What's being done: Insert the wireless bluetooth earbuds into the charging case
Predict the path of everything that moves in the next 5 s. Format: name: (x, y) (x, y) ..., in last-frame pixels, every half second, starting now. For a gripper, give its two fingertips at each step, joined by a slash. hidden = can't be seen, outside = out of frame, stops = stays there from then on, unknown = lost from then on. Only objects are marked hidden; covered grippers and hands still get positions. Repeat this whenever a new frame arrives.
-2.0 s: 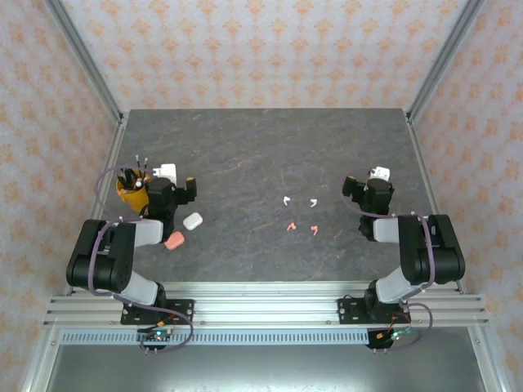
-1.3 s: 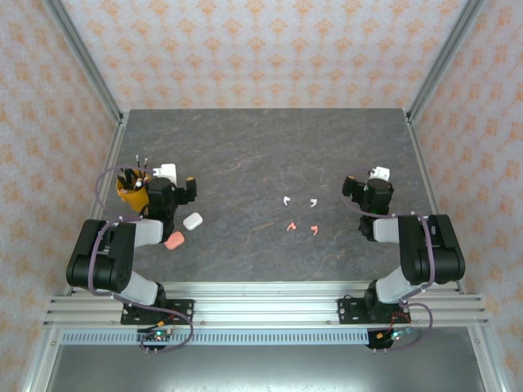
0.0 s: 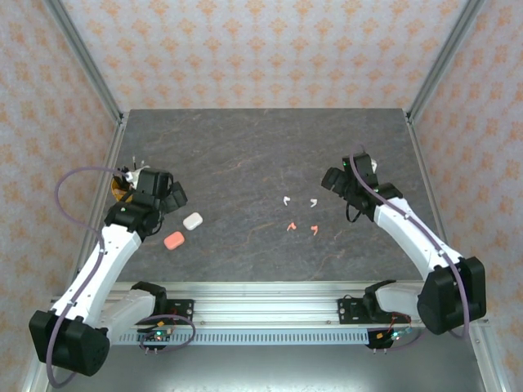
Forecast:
pink charging case: (174, 240) (174, 240) (174, 240) (174, 240) (174, 240) (175, 241) (177, 241) (200, 240) (238, 221) (257, 213) (257, 213)
robot's left gripper: (144, 206)/(174, 192) (155, 238)/(183, 223) (161, 242)/(186, 229) (160, 246)/(181, 232) (163, 245)/(182, 233) (165, 243)/(180, 234) (167, 242)/(182, 233) (187, 243)/(203, 236) (229, 217)/(244, 215) (250, 208)/(267, 211) (244, 206)/(271, 212)
robot's right gripper: (331, 179)/(356, 191) (311, 191)/(335, 202) (298, 187)/(323, 197) (301, 189)/(326, 198) (301, 188)/(326, 198) (302, 188)/(327, 198) (303, 188)/(328, 198) (303, 186)/(328, 196) (305, 187)/(330, 197) (310, 190)/(335, 201) (311, 195)/(339, 208)

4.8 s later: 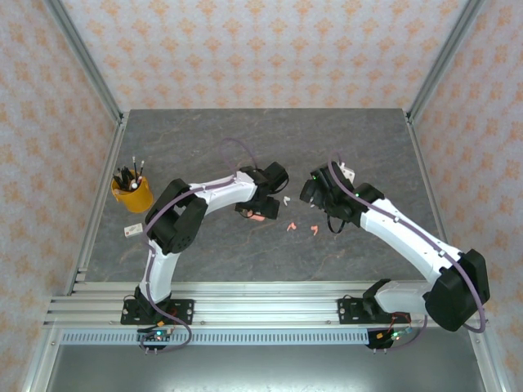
robot's left gripper: (246, 209)/(269, 214) (232, 193)/(261, 191) (206, 210)/(229, 193) (191, 208)/(209, 186) (190, 210)/(208, 188) (190, 210)/(208, 188) (190, 210)/(208, 188) (190, 211)/(208, 189) (190, 211)/(208, 189) (192, 217)/(210, 196) (207, 218)/(226, 201)
robot's right gripper: (310, 193)/(337, 204) (302, 197)/(330, 209) (254, 200)/(281, 207) (247, 206)/(272, 211) (246, 210)/(269, 215) (248, 211)/(269, 216) (247, 211)/(268, 216) (248, 211)/(268, 216) (251, 211)/(267, 215) (252, 208)/(268, 213) (257, 190)/(272, 197)

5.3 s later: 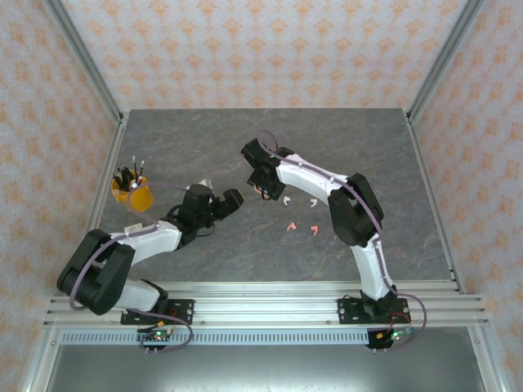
pink charging case: (261, 189) (259, 188) (257, 187) (256, 186) (256, 185) (256, 185) (255, 185) (257, 185) (263, 183) (269, 182) (270, 181)
robot's left gripper: (221, 210)/(240, 197) (236, 204)/(253, 196) (245, 196)/(257, 189) (248, 192)/(258, 186) (250, 188)/(258, 183) (252, 186)/(259, 182) (254, 186)/(257, 183) (253, 187)/(256, 185) (261, 180)/(265, 179) (268, 180)/(271, 180) (268, 182)/(271, 182)
robot's right gripper: (258, 184)/(272, 193) (254, 182)/(268, 192) (252, 180)/(265, 191) (248, 178)/(260, 190) (250, 179)/(262, 191) (249, 179)/(261, 191) (249, 179)/(261, 191) (253, 169)/(268, 186) (288, 166)/(309, 180) (281, 184)/(299, 191) (276, 182)/(293, 188)

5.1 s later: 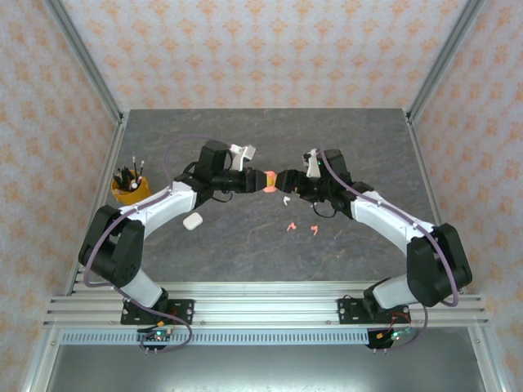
pink charging case: (270, 181) (270, 178) (272, 179) (275, 177) (276, 176) (277, 176) (278, 175) (279, 172) stops
robot's left gripper: (268, 182)/(271, 182) (268, 177)/(271, 177) (271, 178)/(274, 178) (274, 178)/(276, 178) (275, 175)/(278, 175) (277, 176)/(279, 176) (278, 175)/(280, 175) (278, 174)/(280, 174) (273, 173)/(284, 172) (260, 155)/(277, 157) (256, 172)/(274, 175)
robot's right gripper: (276, 182)/(292, 188) (287, 187)/(303, 195) (285, 180)/(295, 184) (282, 180)/(288, 182) (281, 180)/(286, 182) (281, 181)/(283, 181) (283, 181)/(283, 181) (284, 179)/(284, 179) (287, 176)/(287, 176) (291, 175)/(291, 175) (294, 174)/(294, 174)

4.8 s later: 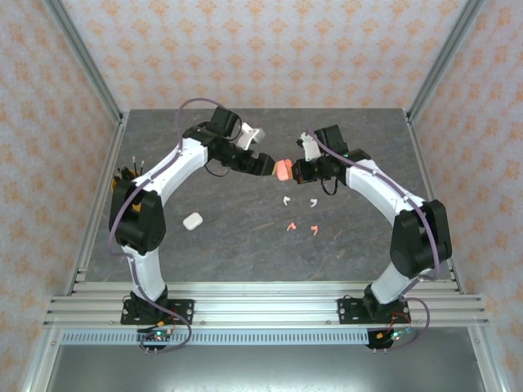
pink charging case: (284, 170) (283, 176) (276, 176) (275, 176) (274, 176) (274, 177) (274, 178) (256, 181) (251, 179) (254, 173) (254, 175)
robot's left gripper: (257, 168)/(274, 171) (259, 169)/(275, 171) (264, 178)/(274, 179) (267, 181)/(274, 181) (269, 182)/(274, 181) (271, 184)/(273, 183) (271, 185)/(273, 184) (254, 185)/(258, 186) (251, 184)/(256, 186) (255, 177)/(260, 180) (254, 174)/(259, 177)
robot's right gripper: (293, 173)/(293, 173) (293, 176)/(294, 176) (284, 176)/(284, 176) (282, 177)/(282, 177) (282, 177)/(282, 177) (281, 178)/(281, 178) (280, 174)/(291, 170) (302, 183)/(316, 186) (312, 198)/(327, 206) (313, 200)/(327, 209) (307, 209)/(321, 217)

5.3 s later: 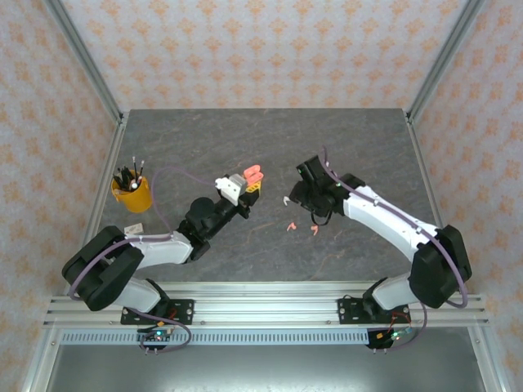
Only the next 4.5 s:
robot's right gripper: (297, 196)/(312, 204) (293, 199)/(307, 207) (292, 214)/(304, 224) (290, 219)/(300, 231) (289, 220)/(298, 232) (291, 223)/(298, 231) (289, 218)/(295, 224) stops

